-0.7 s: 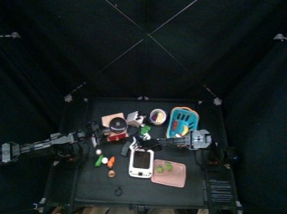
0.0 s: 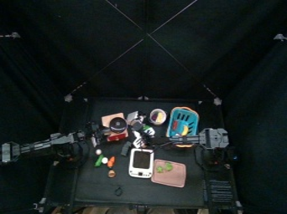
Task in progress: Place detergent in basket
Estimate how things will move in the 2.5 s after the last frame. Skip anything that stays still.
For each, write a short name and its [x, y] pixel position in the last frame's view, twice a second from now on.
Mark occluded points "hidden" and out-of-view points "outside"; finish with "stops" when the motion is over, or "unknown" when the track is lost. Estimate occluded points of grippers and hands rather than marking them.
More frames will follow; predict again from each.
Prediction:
white detergent pouch: [144, 137] [163, 136] [181, 129] [184, 127] stops
robot's right gripper: [140, 137] [158, 134] [179, 127] [182, 126] stops

